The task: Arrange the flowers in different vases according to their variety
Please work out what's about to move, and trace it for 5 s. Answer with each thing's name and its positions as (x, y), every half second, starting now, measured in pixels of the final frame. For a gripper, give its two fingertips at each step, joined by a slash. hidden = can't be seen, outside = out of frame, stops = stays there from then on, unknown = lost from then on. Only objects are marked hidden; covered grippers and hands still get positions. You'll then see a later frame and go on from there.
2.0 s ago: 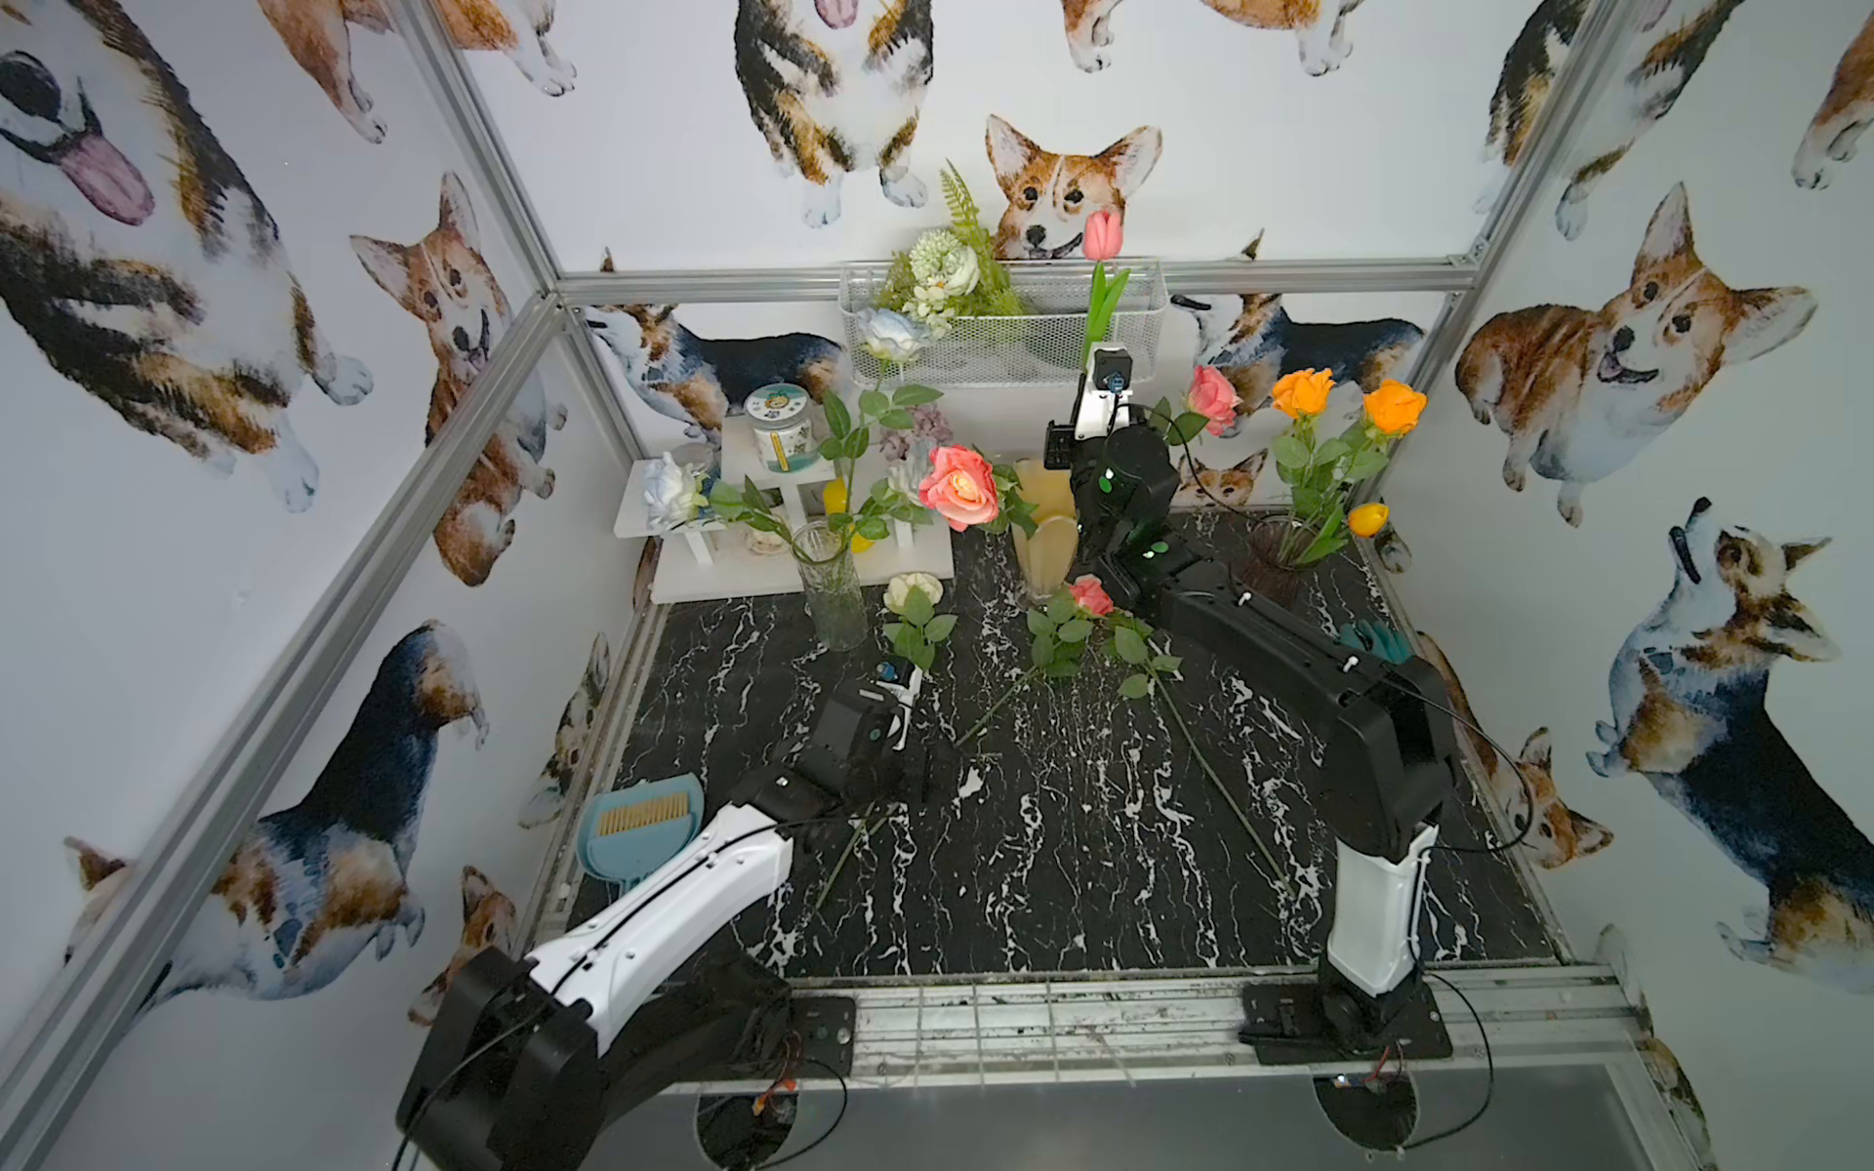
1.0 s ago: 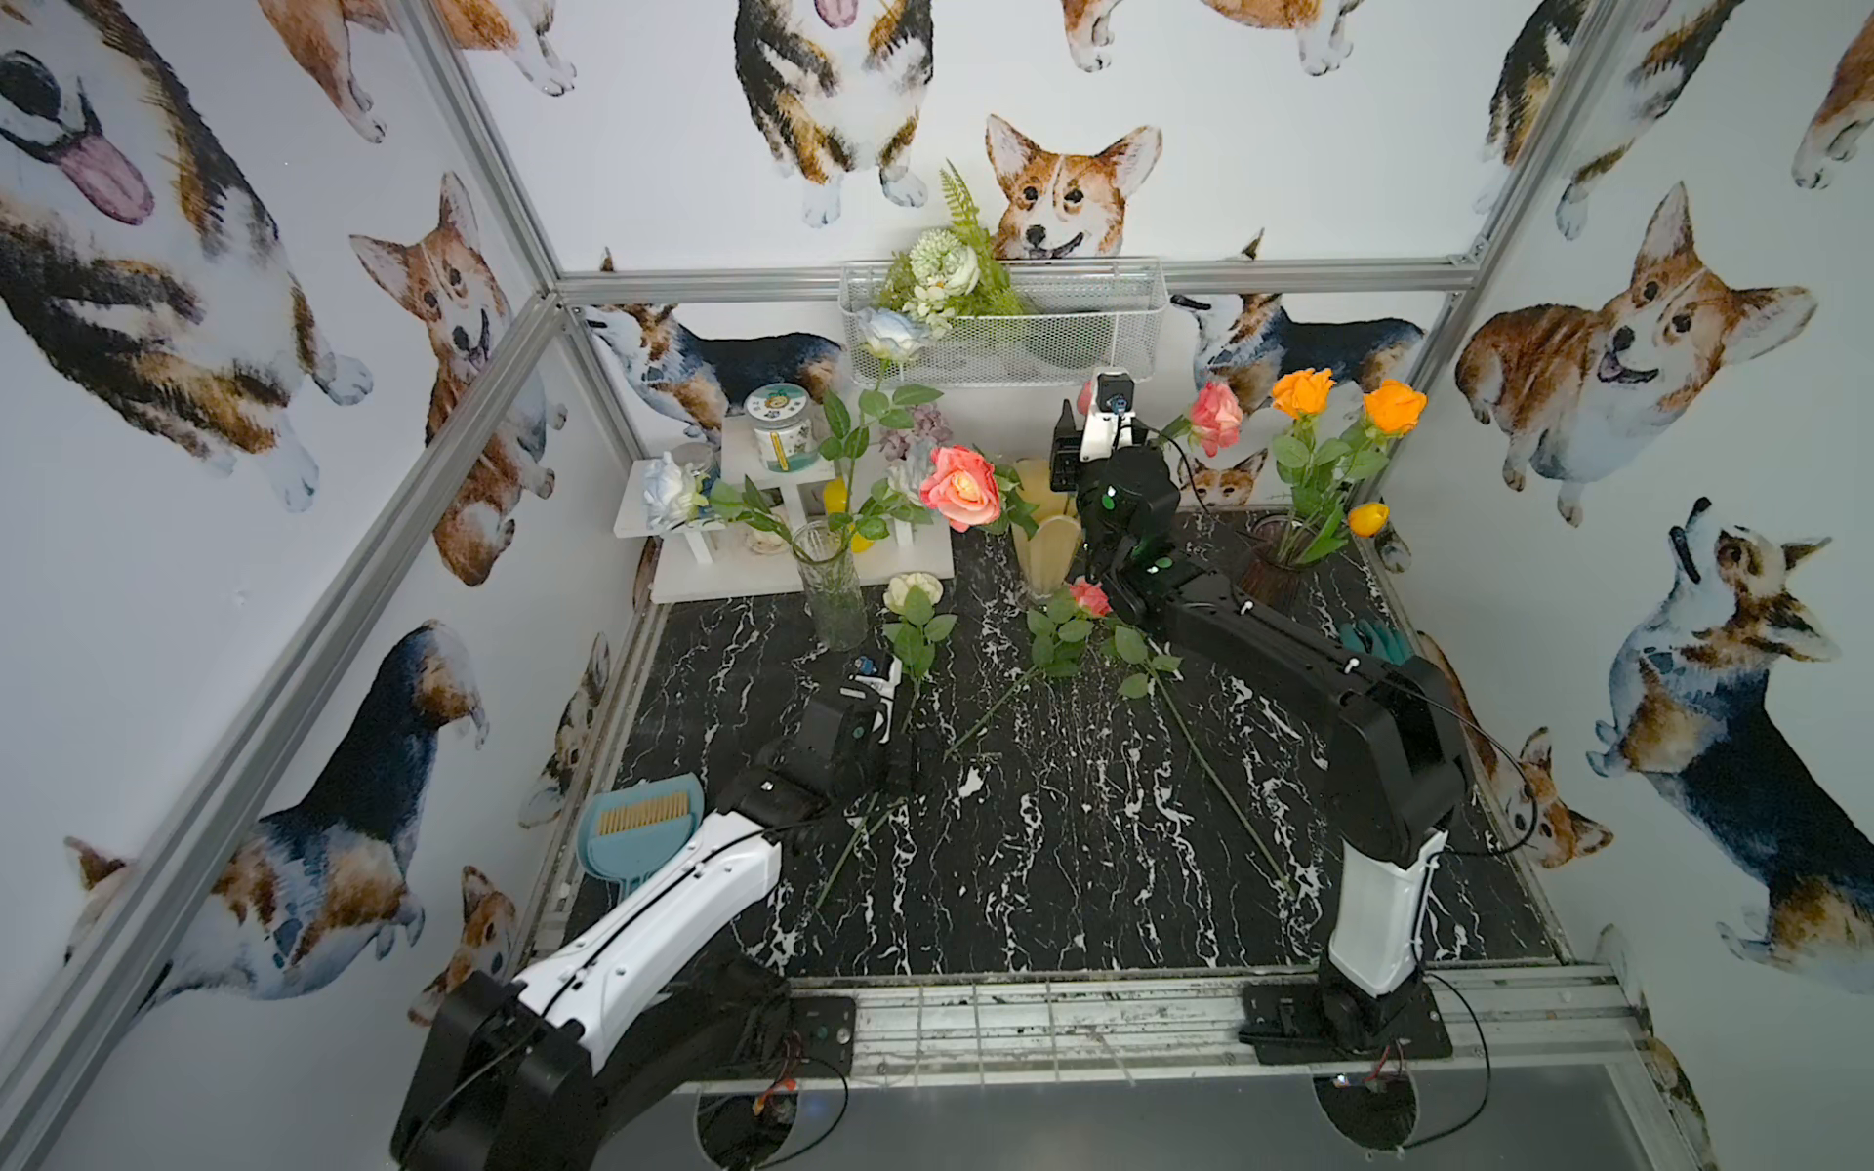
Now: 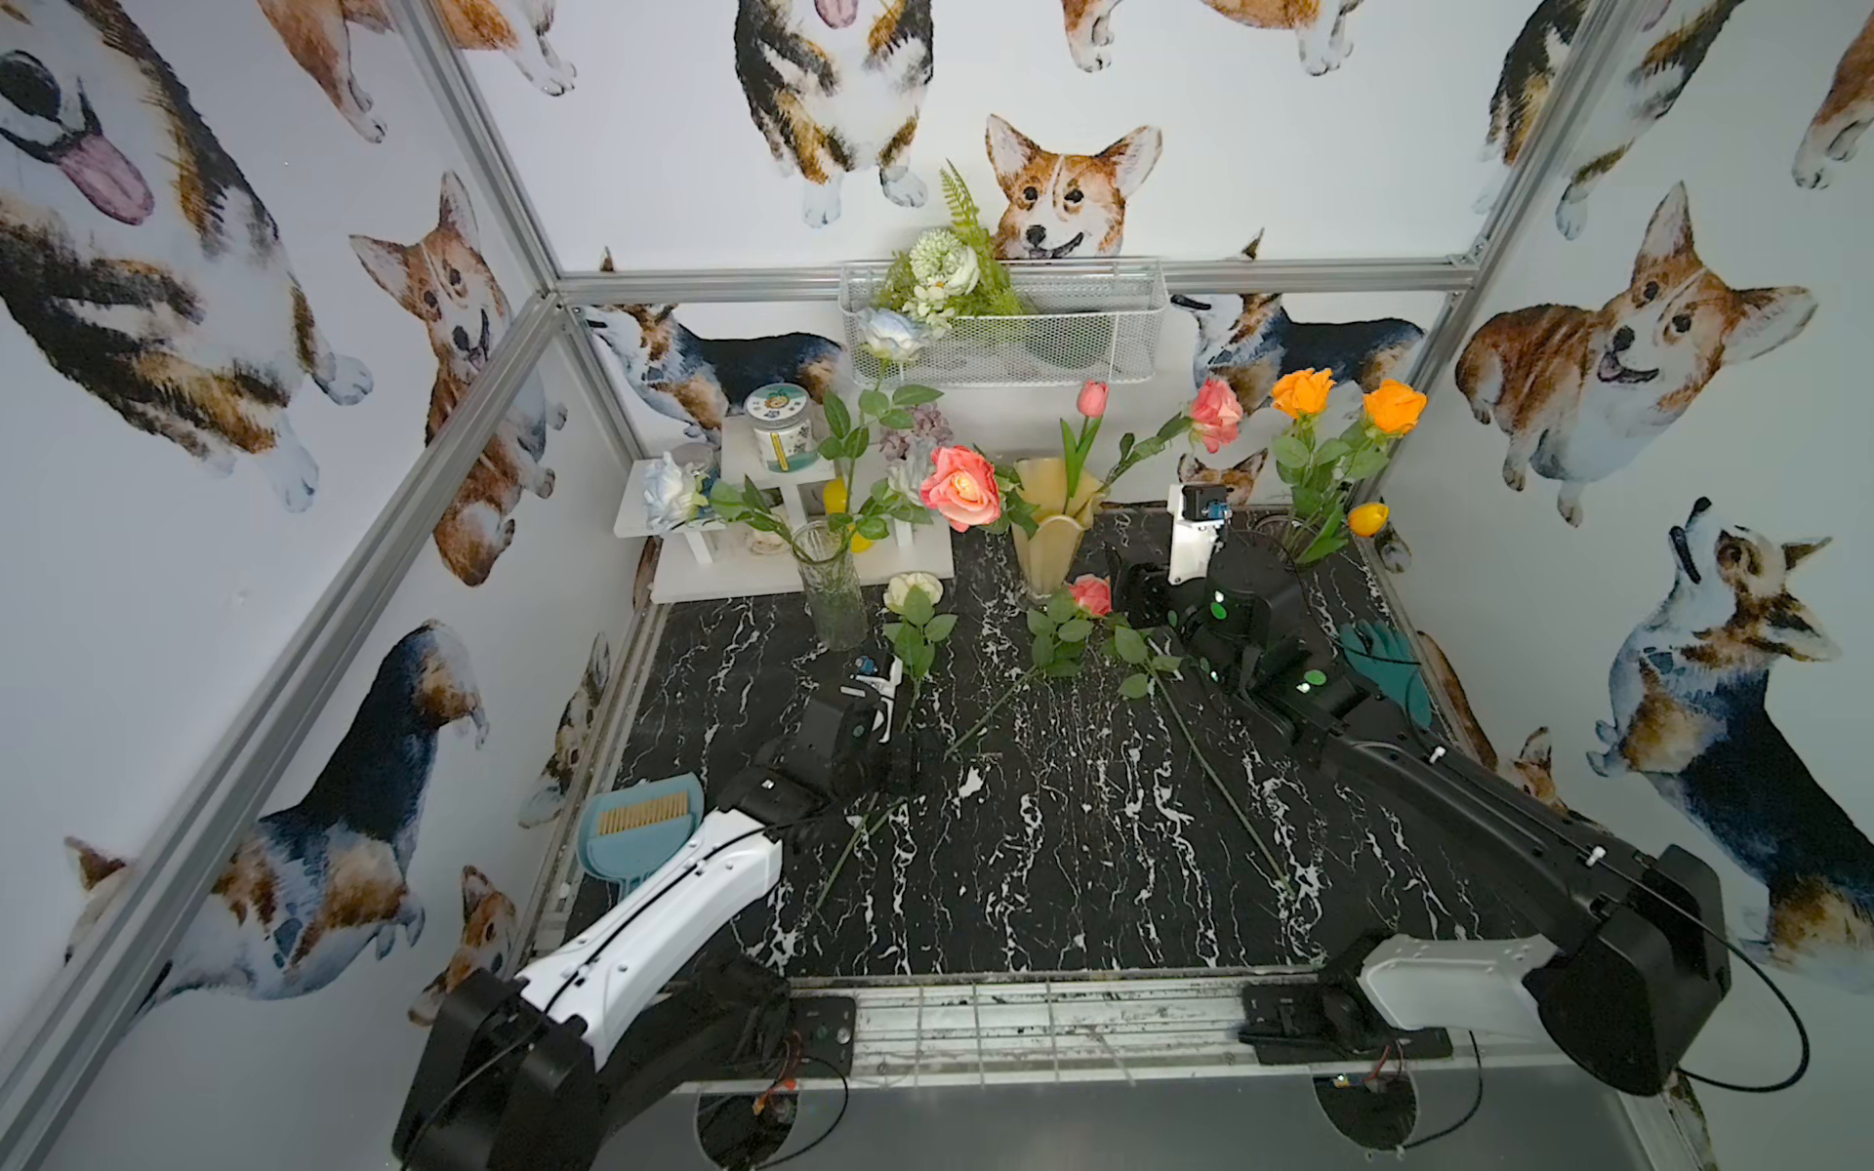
orange rose: (1177, 703) (1177, 703) (1177, 703) (1177, 703) (1177, 703) (1178, 703) (1189, 704) (1200, 665) (1232, 586) (1306, 467) (1407, 320)
right gripper: (1116, 597)/(1151, 577) (1142, 682)/(1174, 659) (1174, 720)/(1212, 703) (1180, 741)/(1221, 726) (1181, 753)/(1221, 738) (1190, 758)/(1218, 744) (1201, 757)/(1210, 754) (1206, 738)/(1215, 735) (1224, 692)/(1233, 689) (1264, 618)/(1272, 615) (1310, 534)/(1318, 531)

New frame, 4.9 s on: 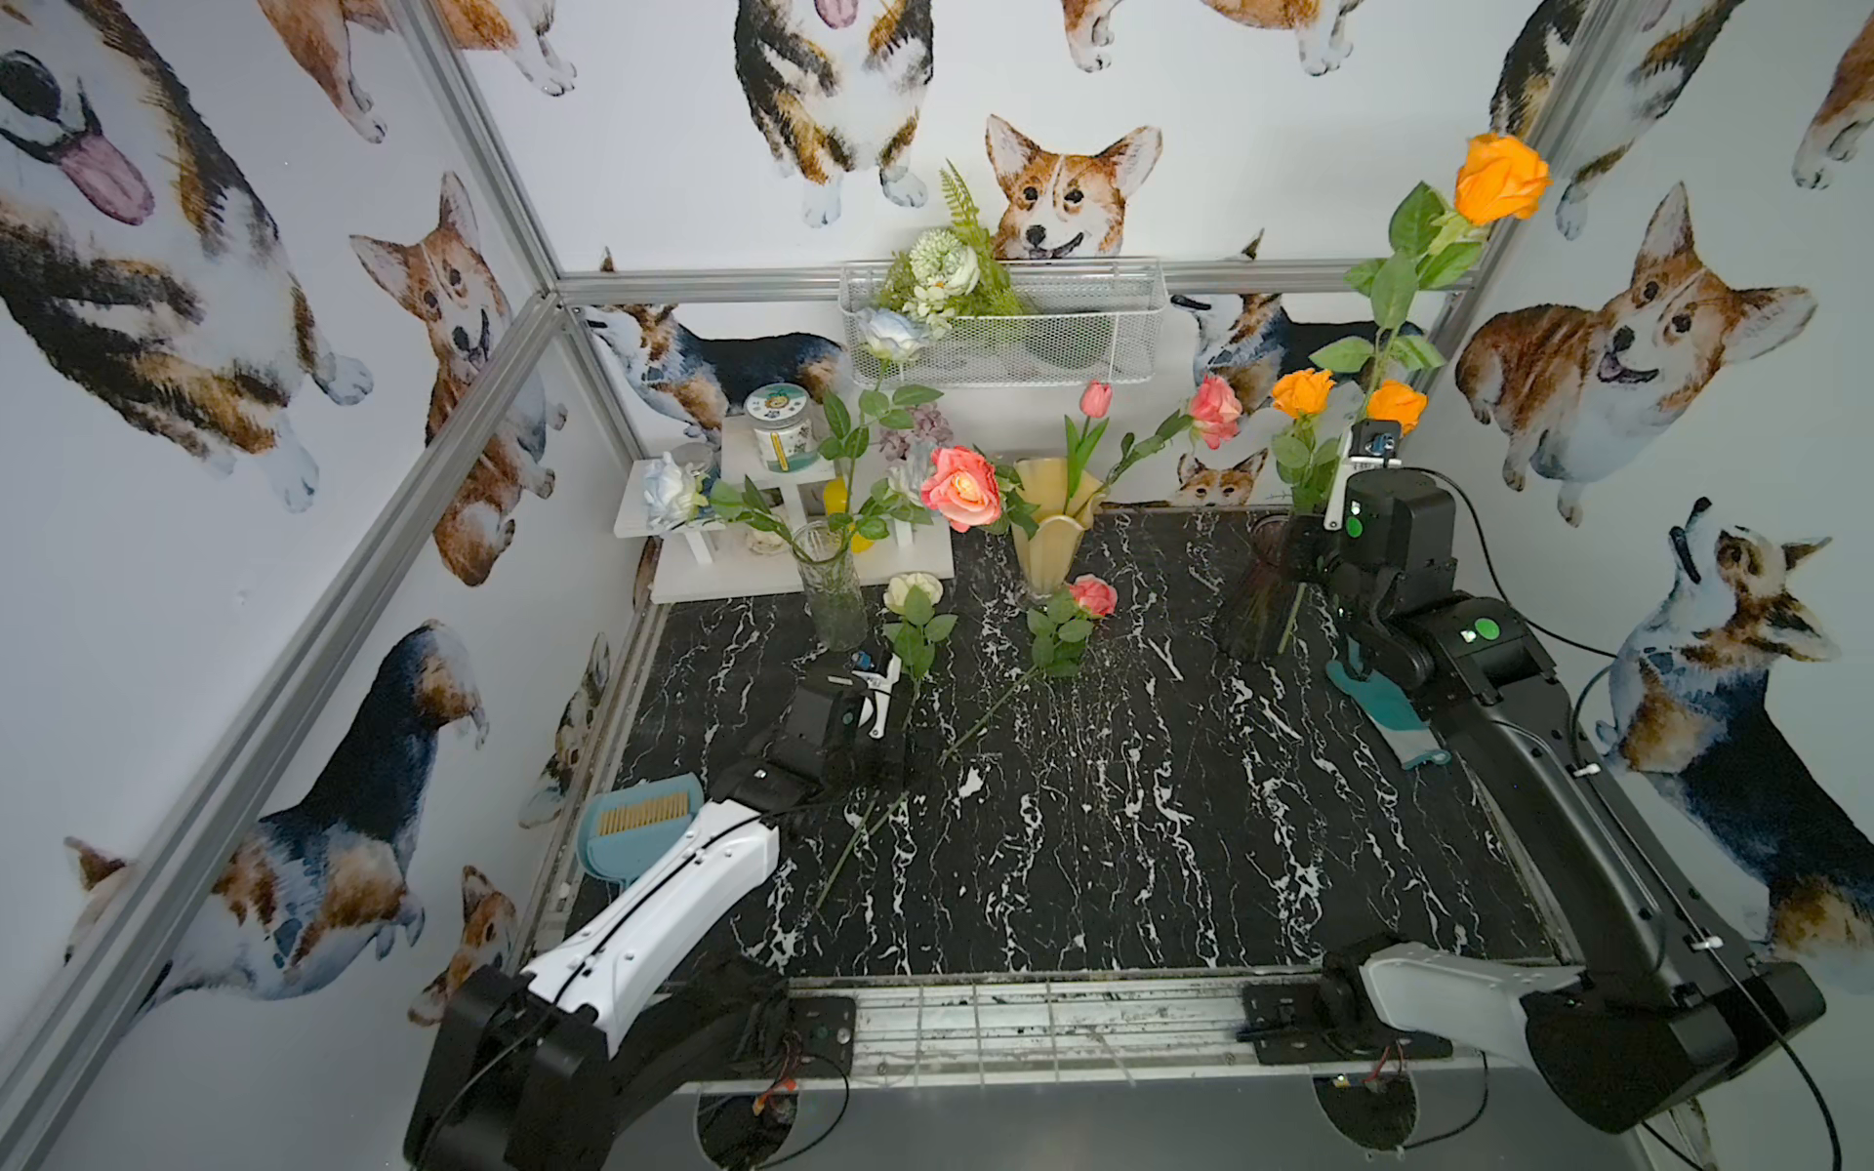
orange rose: (1397, 343) (1435, 258) (1391, 298) (1354, 344) (1313, 411) (1300, 445) stops
left gripper: (890, 744)/(914, 773) (890, 744)/(914, 773) (890, 744)/(914, 773) (890, 744)/(914, 773) (890, 744)/(914, 773) (888, 745)/(914, 772) (879, 746)/(915, 762) (881, 727)/(920, 737) (886, 716)/(927, 725) (887, 714)/(926, 723) (896, 714)/(912, 719)
right gripper: (1309, 553)/(1318, 550) (1312, 480)/(1321, 477) (1289, 493)/(1298, 491) (1274, 512)/(1283, 509) (1274, 526)/(1283, 523) (1254, 557)/(1291, 553) (1224, 616)/(1268, 603) (1224, 650)/(1266, 634) (1222, 668)/(1261, 648) (1217, 675)/(1255, 652) (1213, 681)/(1251, 657)

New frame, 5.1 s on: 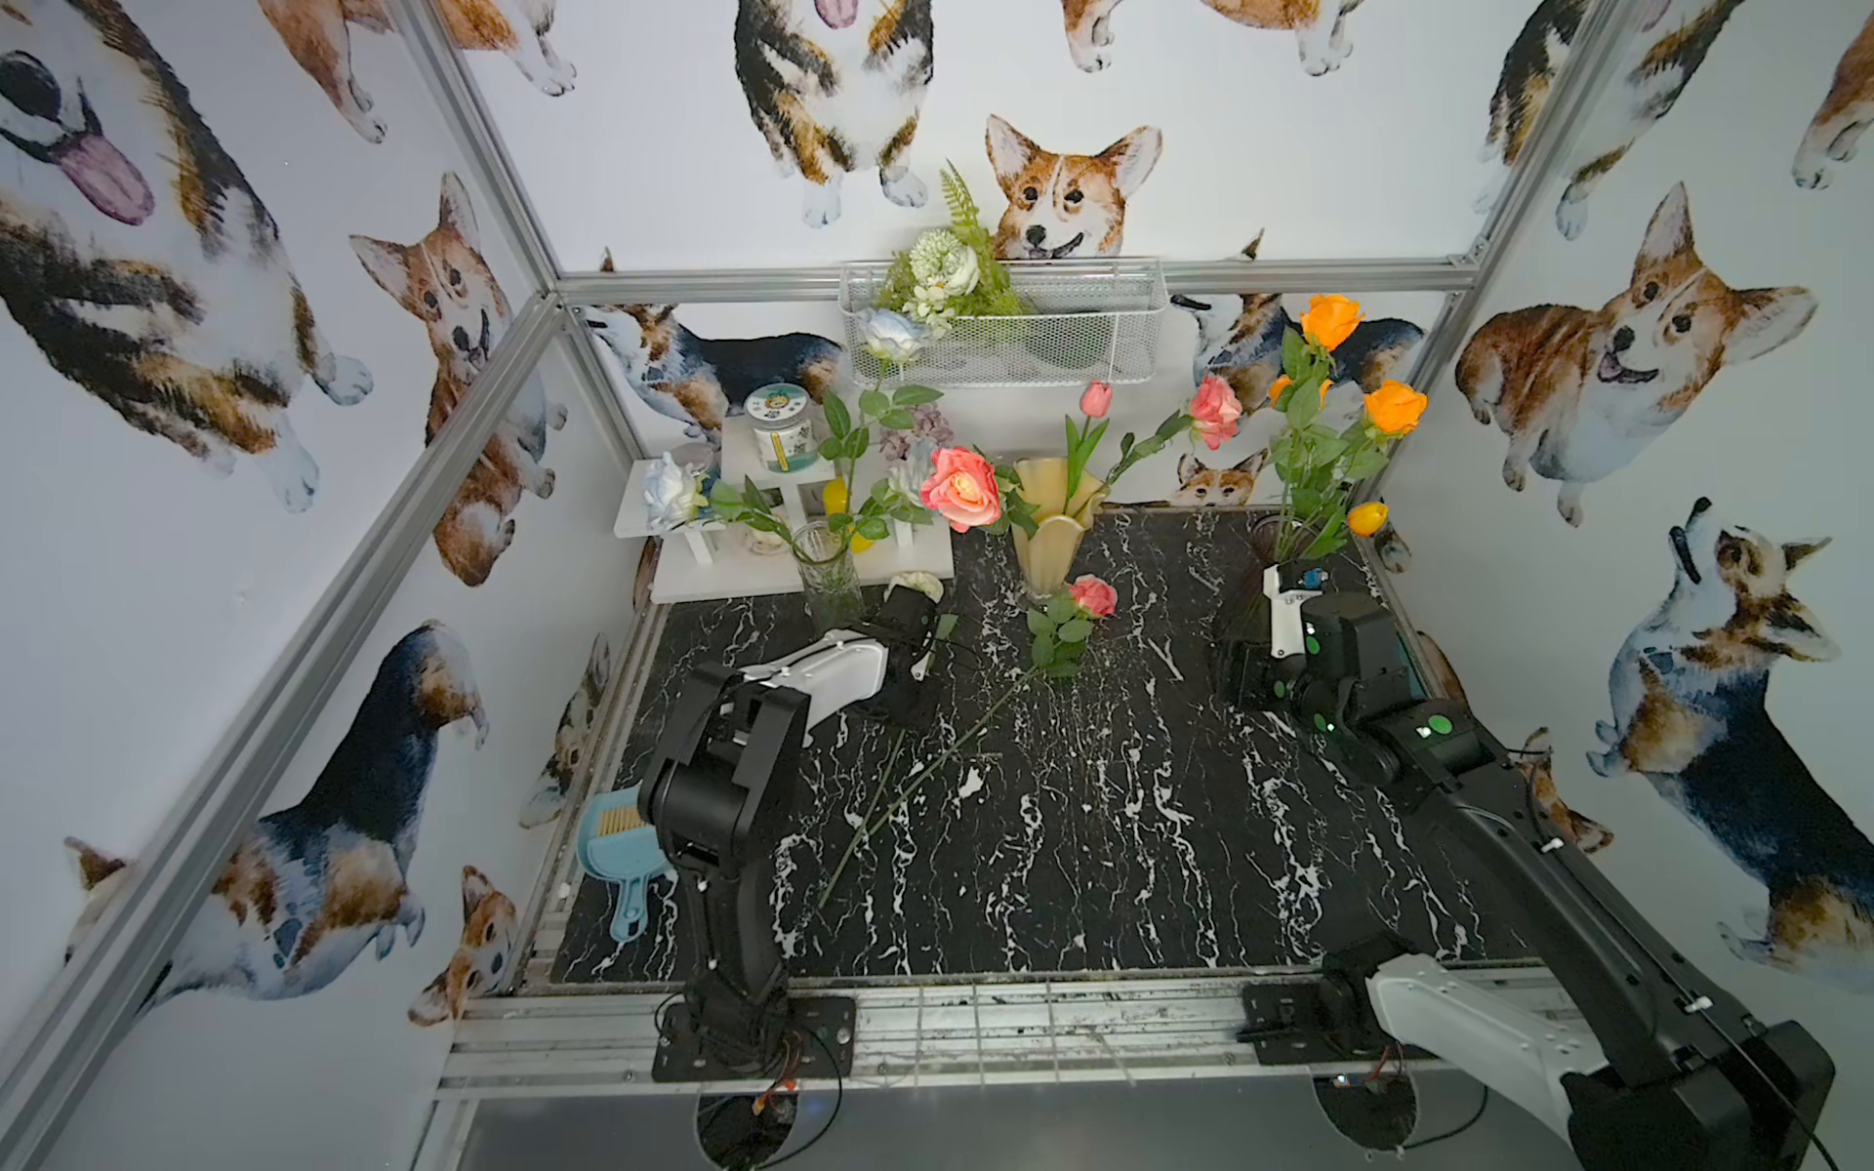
cream white rose: (905, 676) (895, 664) (906, 646) (905, 627) (901, 585) (878, 508) (776, 415) (739, 351) (759, 357) (777, 390) (803, 423)
left gripper: (899, 714)/(908, 717) (891, 707)/(900, 710) (895, 712)/(904, 715) (893, 717)/(902, 720) (895, 701)/(904, 704) (883, 647)/(892, 649) (823, 559)/(832, 560) (809, 494)/(818, 494) (818, 485)/(826, 485) (821, 502)/(834, 503) (827, 542)/(855, 546)

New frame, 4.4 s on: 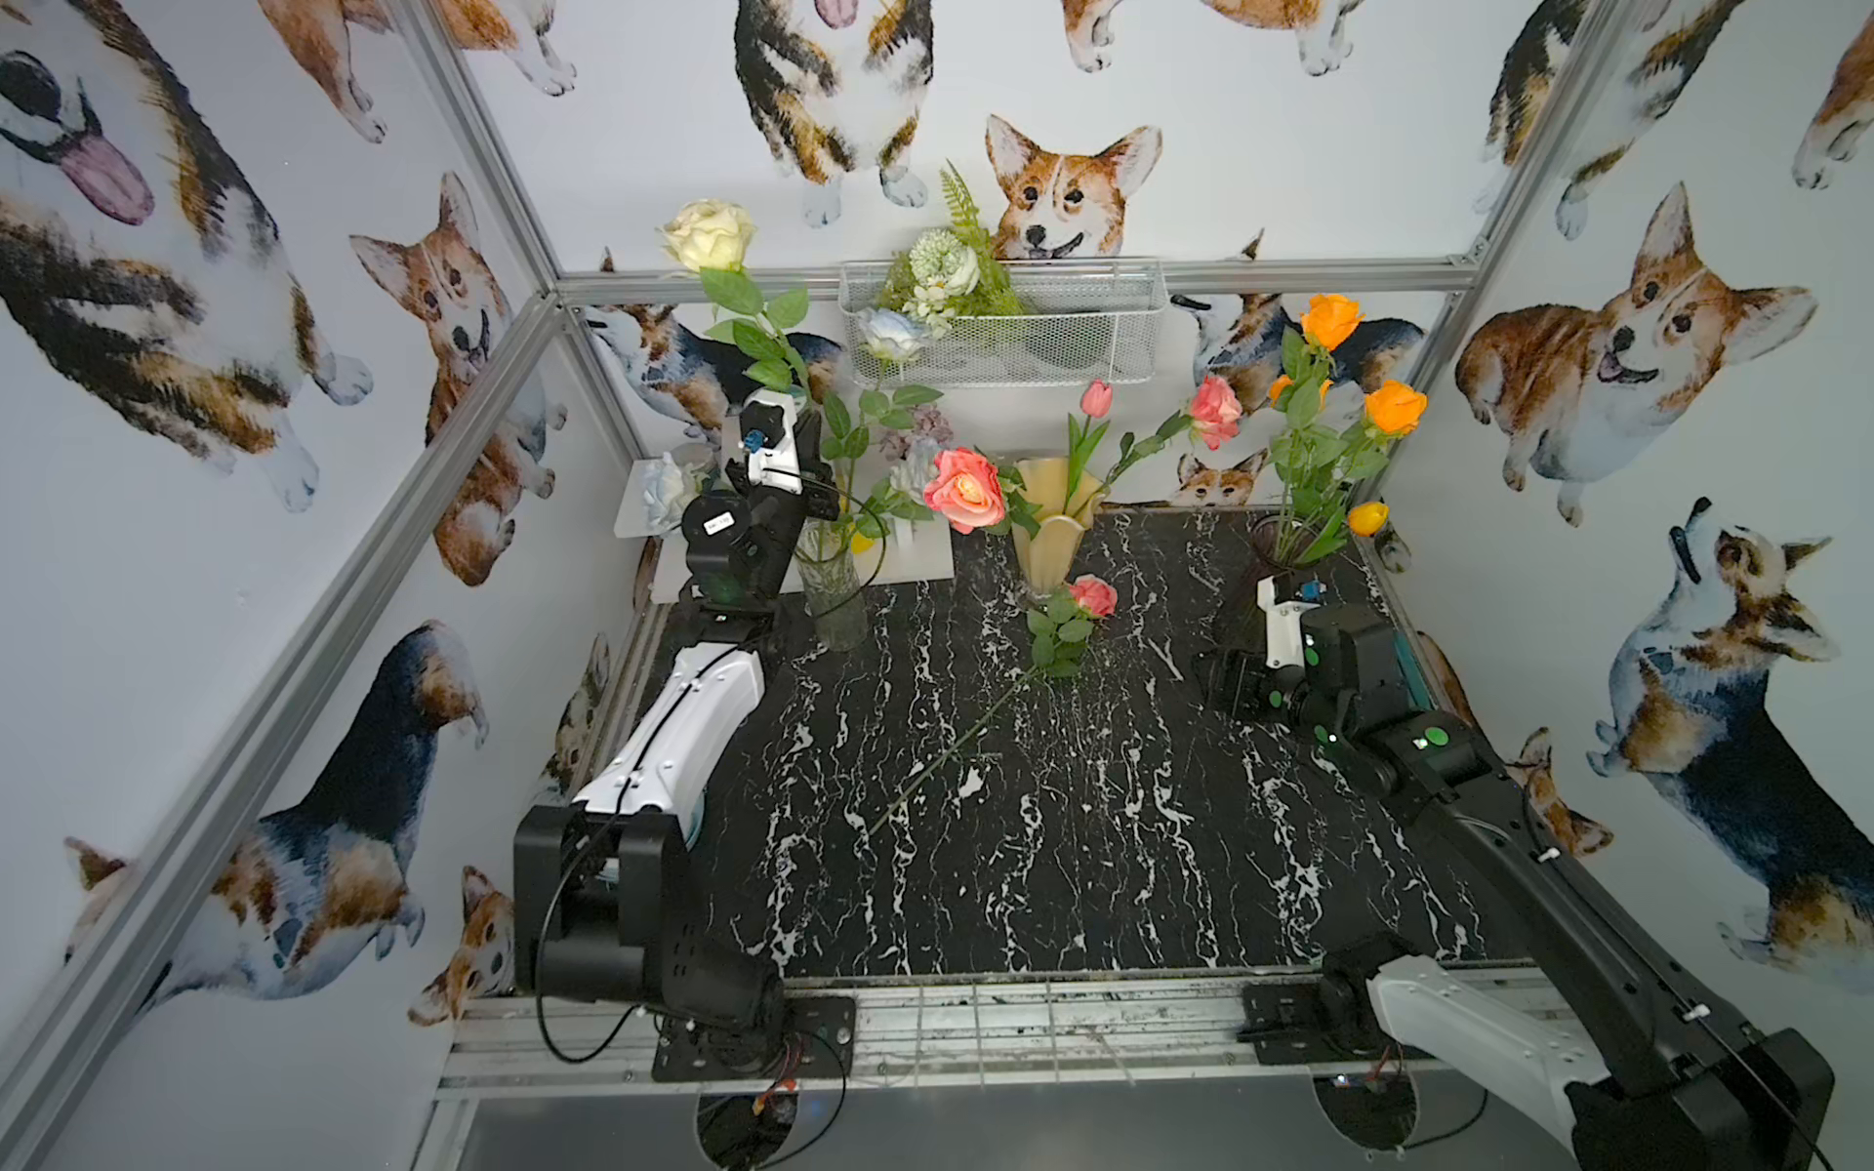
cream white rose: (770, 381) (796, 414) (823, 448) stops
pink rose: (1016, 682) (1016, 682) (1016, 682) (1016, 682) (1016, 682) (1016, 682) (1016, 682) (1016, 682) (1016, 682) (1021, 684) (1059, 671)
left gripper: (820, 492)/(829, 492) (826, 531)/(849, 534) (831, 571)/(870, 577) (834, 655)/(884, 669) (886, 704)/(924, 730) (937, 720)/(968, 749) (950, 718)/(978, 745) (960, 715)/(986, 742) (967, 721)/(980, 734) (974, 723)/(980, 730) (1003, 721)/(1009, 727)
right gripper: (1206, 691)/(1242, 665) (1202, 695)/(1236, 667) (1198, 700)/(1230, 670) (1198, 700)/(1230, 670) (1193, 707)/(1223, 677) (1192, 712)/(1222, 680) (1196, 717)/(1225, 685) (1198, 720)/(1227, 688) (1198, 723)/(1227, 690) (1195, 725)/(1225, 693) (1188, 747)/(1212, 715)

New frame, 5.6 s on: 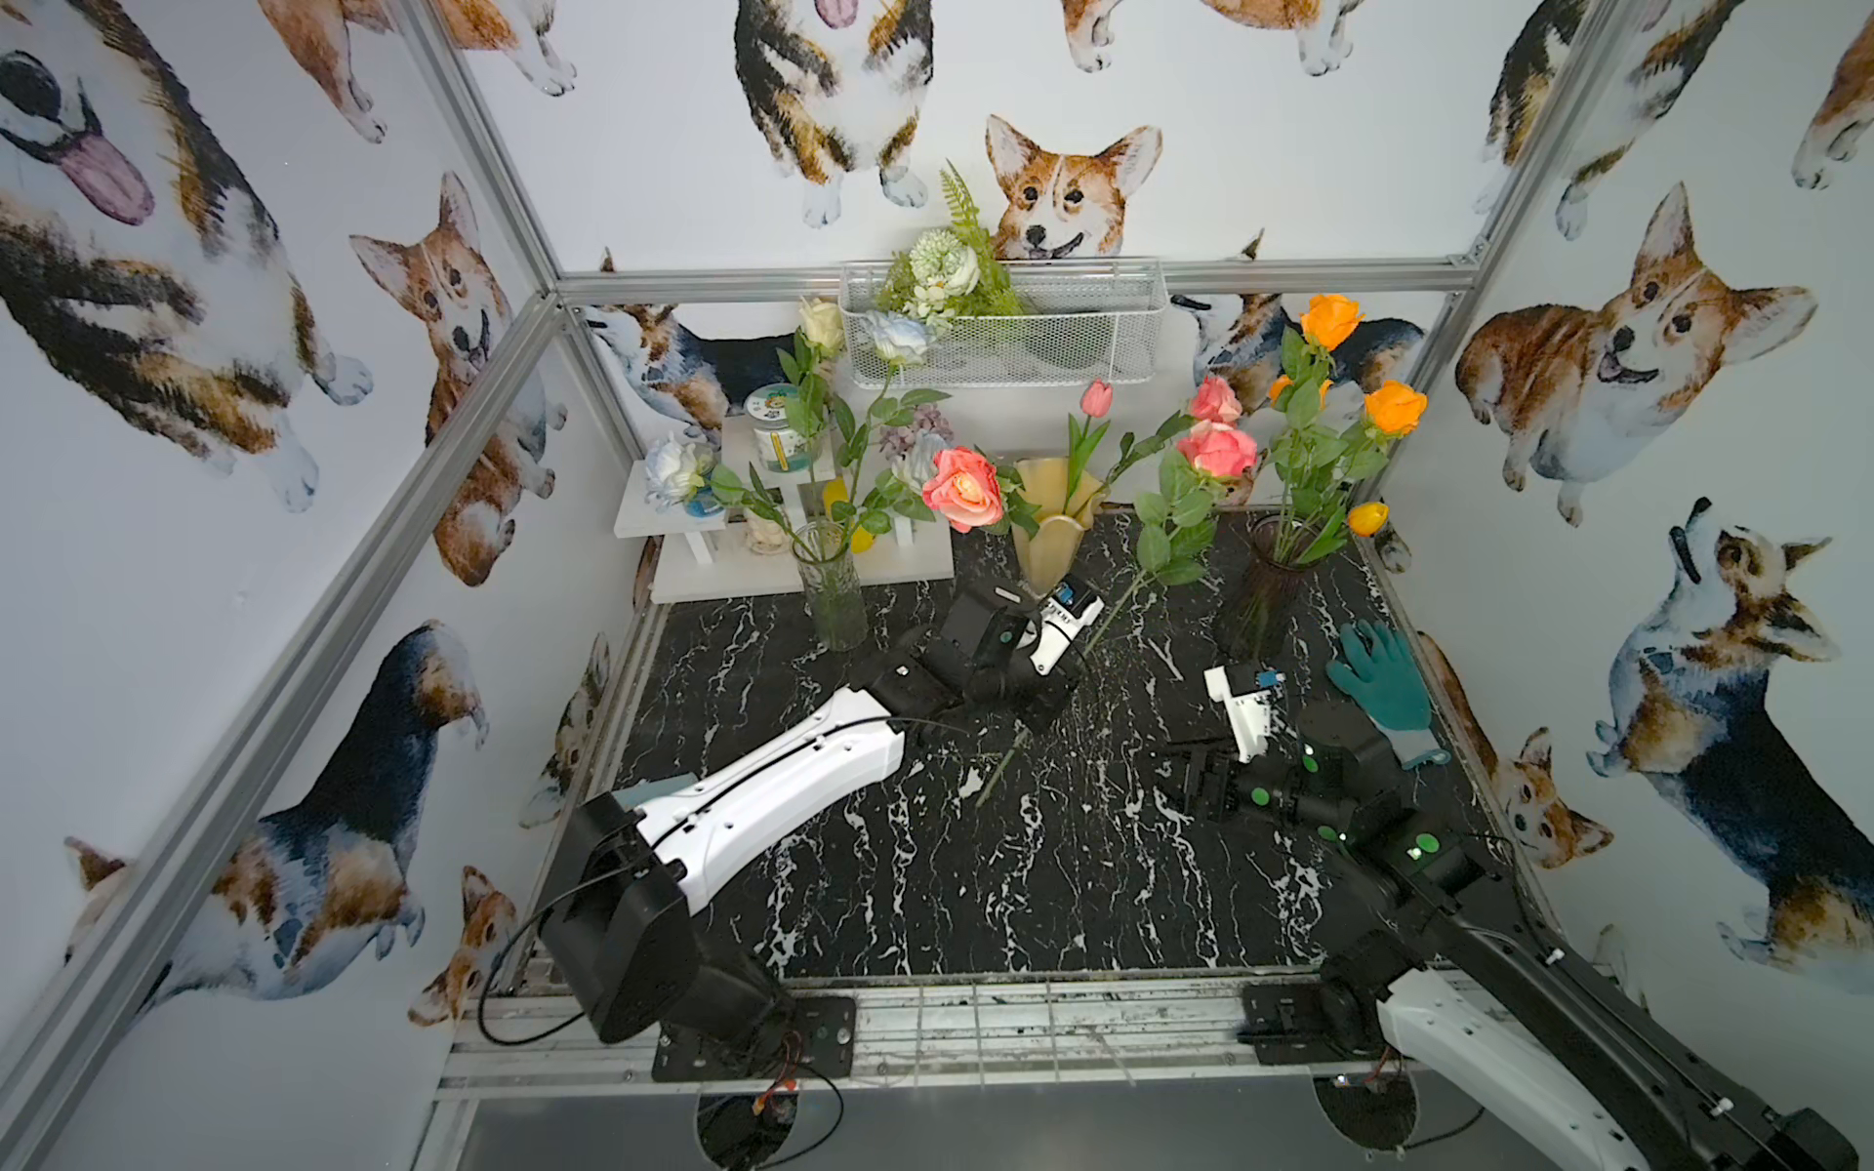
pink rose: (1136, 580) (1180, 533) (1185, 533) (1192, 527) (1203, 469) (1193, 347) (1174, 252) (1115, 290) (1055, 424) (1029, 480) (1025, 486)
left gripper: (1054, 688)/(1060, 694) (1101, 670)/(1107, 676) (1111, 670)/(1117, 676) (1094, 677)/(1108, 697) (1052, 699)/(1072, 733) (1005, 721)/(1021, 757) (965, 738)/(980, 776) (959, 738)/(974, 777) (954, 742)/(971, 780) (934, 734)/(958, 769) (904, 718)/(938, 748)
right gripper: (1154, 790)/(1168, 749) (1116, 761)/(1133, 723) (1101, 734)/(1121, 701) (1106, 710)/(1114, 699) (1114, 655)/(1123, 647) (1118, 537)/(1127, 530) (1114, 441)/(1123, 436) (1082, 449)/(1092, 440) (1062, 499)/(1078, 475) (1070, 555)/(1089, 526) (1096, 617)/(1117, 587)

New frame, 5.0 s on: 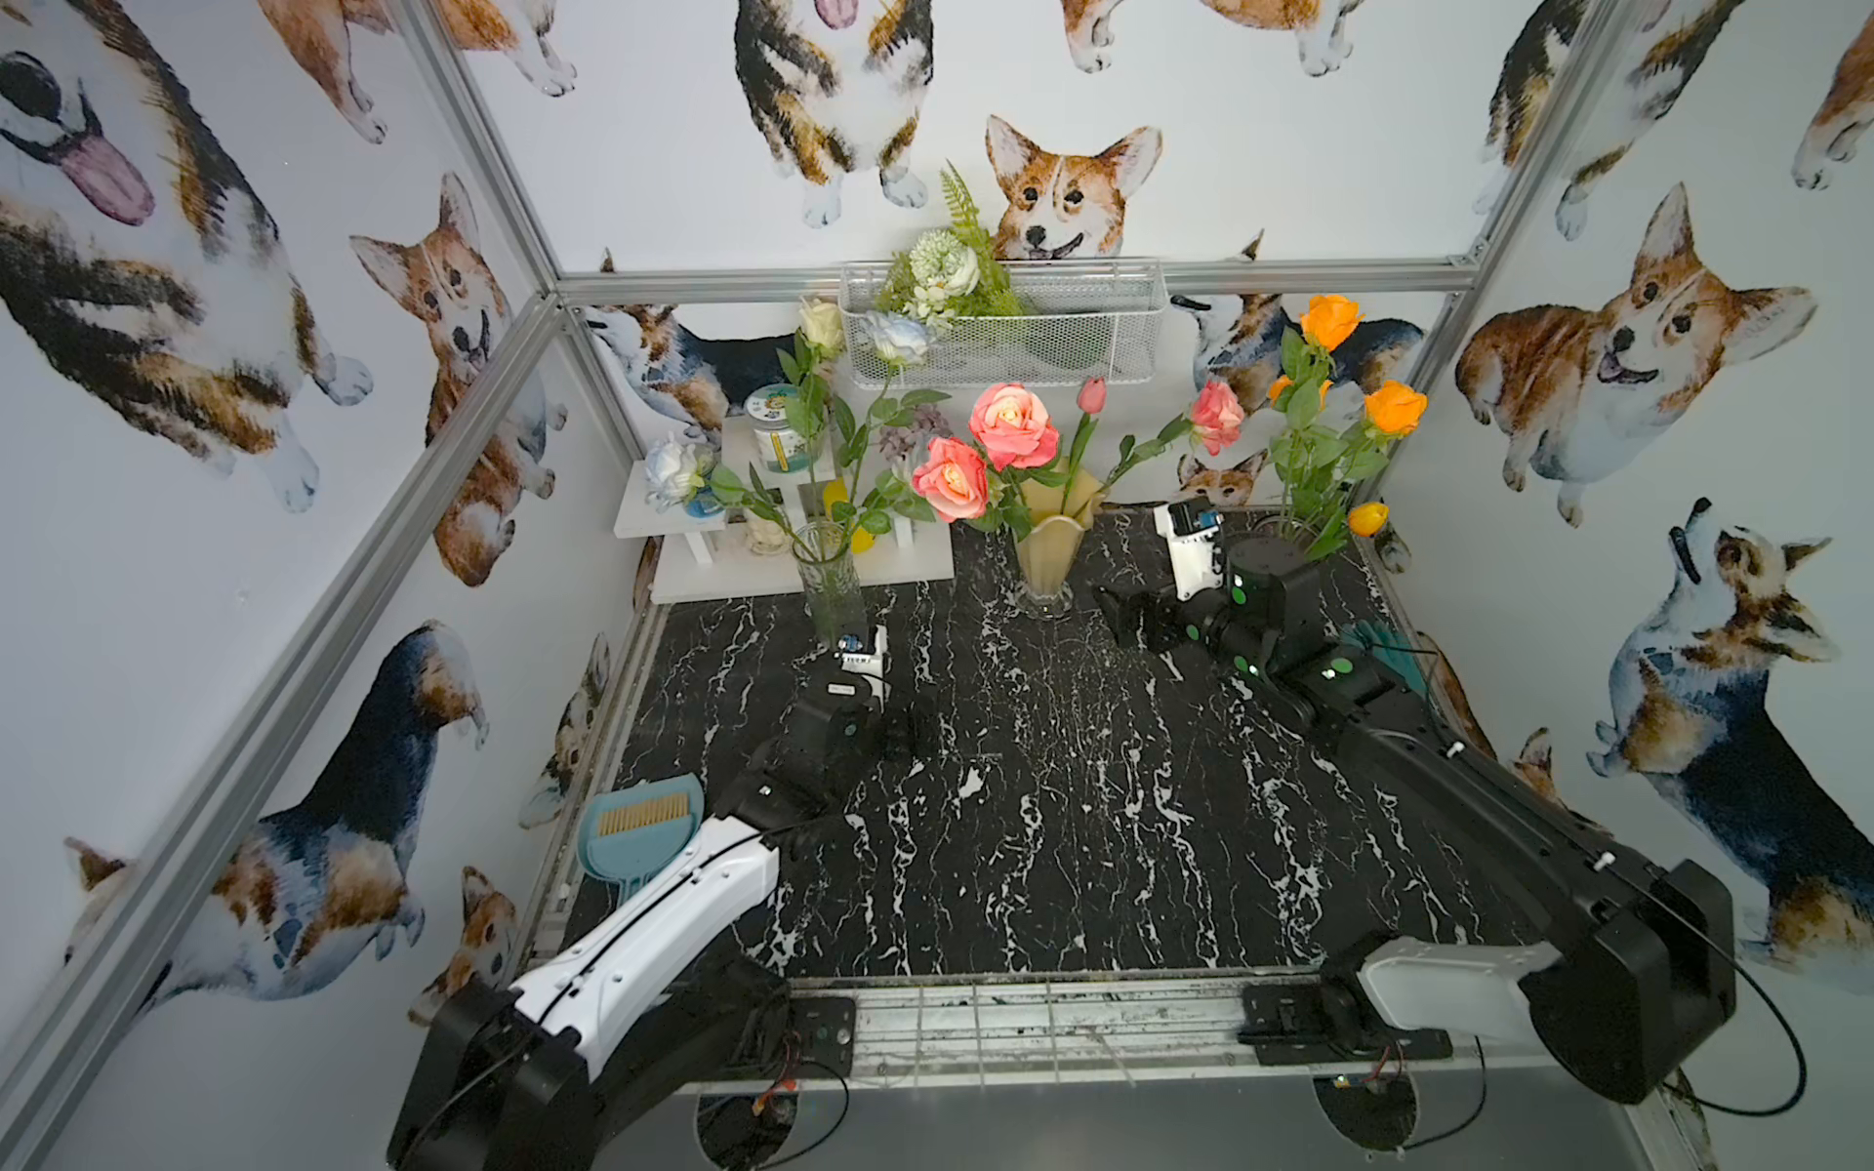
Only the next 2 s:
left gripper: (902, 717)/(937, 747) (849, 703)/(900, 715) (812, 703)/(865, 709) (795, 705)/(847, 711) (793, 714)/(846, 720)
right gripper: (1098, 621)/(1119, 591) (1197, 690)/(1236, 670) (1242, 714)/(1292, 706) (1233, 725)/(1283, 727) (1237, 730)/(1287, 738)

